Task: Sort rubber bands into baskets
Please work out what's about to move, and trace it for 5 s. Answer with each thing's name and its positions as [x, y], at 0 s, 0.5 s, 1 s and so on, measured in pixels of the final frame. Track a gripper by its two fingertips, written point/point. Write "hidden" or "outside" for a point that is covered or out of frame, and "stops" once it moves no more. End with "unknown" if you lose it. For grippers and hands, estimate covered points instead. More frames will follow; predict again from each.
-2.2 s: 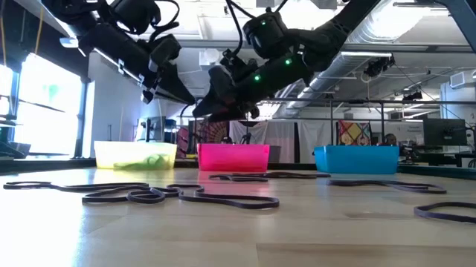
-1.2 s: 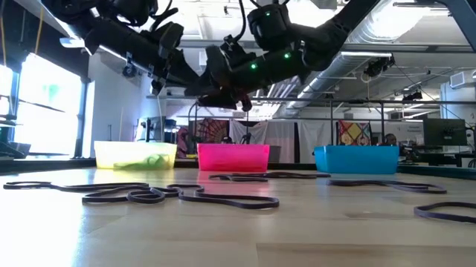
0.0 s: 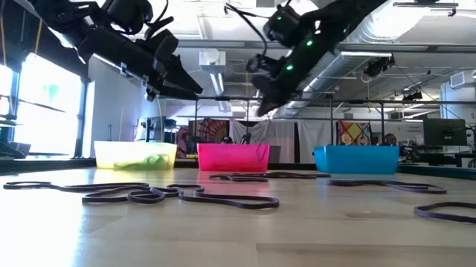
dark purple rubber band: [258, 139] [310, 126] [332, 136] [341, 146] hidden hidden hidden hidden hidden hidden hidden
dark purple rubber band: [238, 178] [238, 178] [238, 178] [238, 178] [238, 178] [238, 178] [238, 176] [235, 165] [241, 146] [244, 136] [243, 140]
robot's left gripper: [198, 97]/[202, 92] [198, 97]/[202, 91] [198, 97]/[202, 91] [198, 103]/[203, 97] [208, 137]/[212, 132] [217, 162]/[221, 162] [217, 175]/[219, 176] [225, 156]/[225, 156] [242, 109]/[242, 109] [252, 93]/[252, 93] [250, 94]/[252, 93]
robot's right gripper: [256, 116]/[256, 116] [326, 99]/[326, 99] [341, 135]/[341, 135] [338, 136]/[347, 131] [306, 119]/[310, 120] [300, 122]/[304, 124] [297, 119]/[301, 121] [295, 114]/[297, 118] [249, 105]/[256, 115] [229, 105]/[238, 115] [238, 115]/[239, 115]

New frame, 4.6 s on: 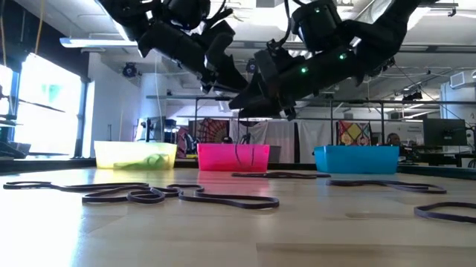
dark purple rubber band: [245, 134] [242, 141] [284, 129] [348, 128] [351, 137] [354, 144] hidden hidden hidden hidden hidden
robot's left gripper: [253, 92]/[253, 92] [249, 95]/[252, 93] [250, 93]/[255, 89] [261, 88]/[266, 82] [260, 88]/[265, 83] [258, 84]/[262, 79] [251, 96]/[256, 91] [243, 122]/[246, 119] [243, 127]/[246, 124] stops
robot's right gripper: [230, 106]/[238, 115] [243, 116]/[243, 116] [291, 103]/[291, 103] [343, 104]/[343, 104] [358, 120]/[358, 120] [345, 126]/[345, 126] [330, 114]/[336, 114] [311, 99]/[315, 103] [324, 138]/[325, 141] [312, 164]/[314, 163] [313, 180]/[313, 176]

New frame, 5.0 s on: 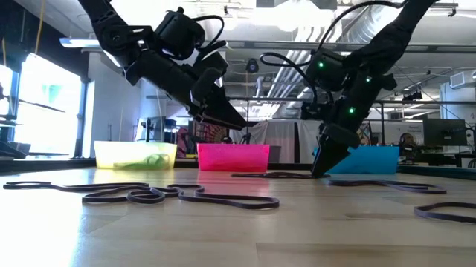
dark purple rubber band: [300, 175] [302, 174] [314, 171] [330, 147] [346, 117] [352, 129] hidden hidden hidden hidden hidden
robot's left gripper: [242, 128]/[245, 125] [242, 128]/[245, 126] [242, 128]/[245, 125] [242, 128]/[245, 125] [242, 127]/[245, 125] [242, 127]/[245, 125] [242, 127]/[245, 125] [238, 134]/[241, 133] [240, 158]/[244, 159] [233, 175]/[234, 180] [235, 177]/[235, 177]
robot's right gripper: [313, 180]/[313, 176] [318, 181]/[320, 181] [327, 169]/[327, 169] [338, 119]/[338, 119] [342, 77]/[342, 77] [350, 101]/[350, 101] [349, 134]/[355, 130] [317, 108]/[321, 111] [309, 100]/[312, 104] stops

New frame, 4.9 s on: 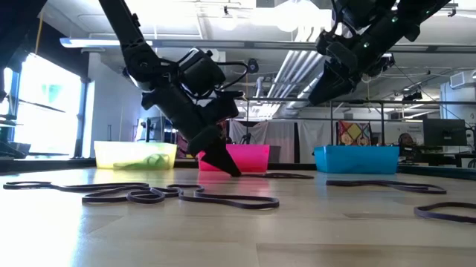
dark purple rubber band: [273, 176] [269, 160] [270, 150] [271, 151] [278, 150] [304, 129] [336, 125] [350, 141] hidden hidden hidden
robot's left gripper: [234, 180]/[234, 180] [243, 141]/[243, 141] [252, 119]/[252, 119] [259, 106]/[260, 106] [256, 108]/[258, 104] [247, 114]/[251, 110] [246, 116]/[250, 112] [246, 118]/[249, 114] [245, 122]/[248, 117] [246, 127]/[249, 124] [263, 137]/[265, 137]
robot's right gripper: [309, 100]/[312, 104] [299, 109]/[301, 114] [258, 132]/[263, 135] [248, 132]/[252, 134] [262, 135]/[262, 135] [302, 91]/[302, 91] [342, 95]/[342, 95] [348, 125]/[348, 125] [344, 139]/[351, 136] [325, 102]/[333, 103] [320, 95]/[325, 98]

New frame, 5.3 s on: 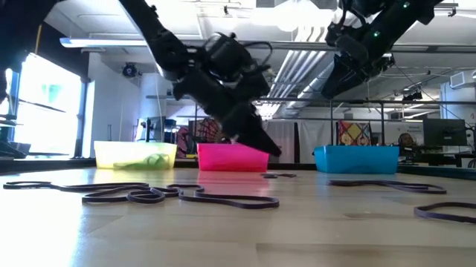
dark purple rubber band: [278, 175] [278, 175] [272, 162] [274, 151] [278, 144] [284, 160] [289, 172] [291, 174] [294, 176] stops
robot's left gripper: [278, 152]/[278, 154] [272, 178]/[273, 181] [273, 154]/[274, 154] [279, 117]/[279, 117] [288, 108]/[288, 108] [292, 102]/[292, 102] [284, 111]/[289, 109] [284, 104]/[288, 100] [275, 108]/[277, 103] [262, 118]/[262, 114] [261, 120]/[261, 116]
robot's right gripper: [322, 95]/[326, 98] [320, 90]/[323, 94] [317, 104]/[319, 106] [306, 109]/[308, 111] [295, 117]/[298, 120] [301, 127]/[301, 127] [315, 115]/[315, 115] [328, 100]/[328, 100] [316, 128]/[318, 132] [296, 158]/[296, 159] [297, 179]/[294, 178]

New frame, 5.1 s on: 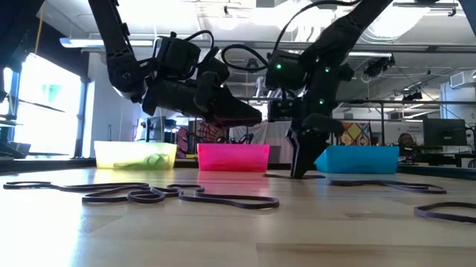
dark purple rubber band: [295, 177] [301, 170] [310, 143] [332, 145] hidden hidden hidden hidden hidden hidden hidden
dark purple rubber band: [76, 186] [76, 186] [76, 186] [76, 186] [76, 186] [76, 186] [76, 186] [76, 186] [76, 186] [81, 185] [101, 178]
robot's left gripper: [261, 120]/[261, 116] [261, 120]/[261, 116] [261, 121]/[261, 117] [260, 120]/[260, 116] [248, 101]/[245, 96] [218, 106]/[211, 98] [131, 144]/[113, 134] [77, 167]/[46, 164] [66, 174]/[42, 173] [70, 185]/[60, 187] [117, 161]/[117, 161]
robot's right gripper: [297, 180]/[294, 180] [304, 172]/[304, 172] [315, 121]/[315, 121] [334, 128]/[334, 128] [340, 150]/[340, 150] [345, 153]/[345, 152] [336, 107]/[339, 106] [330, 93]/[331, 92] [329, 92]/[330, 91] [328, 92]/[329, 91] [306, 116]/[306, 116]

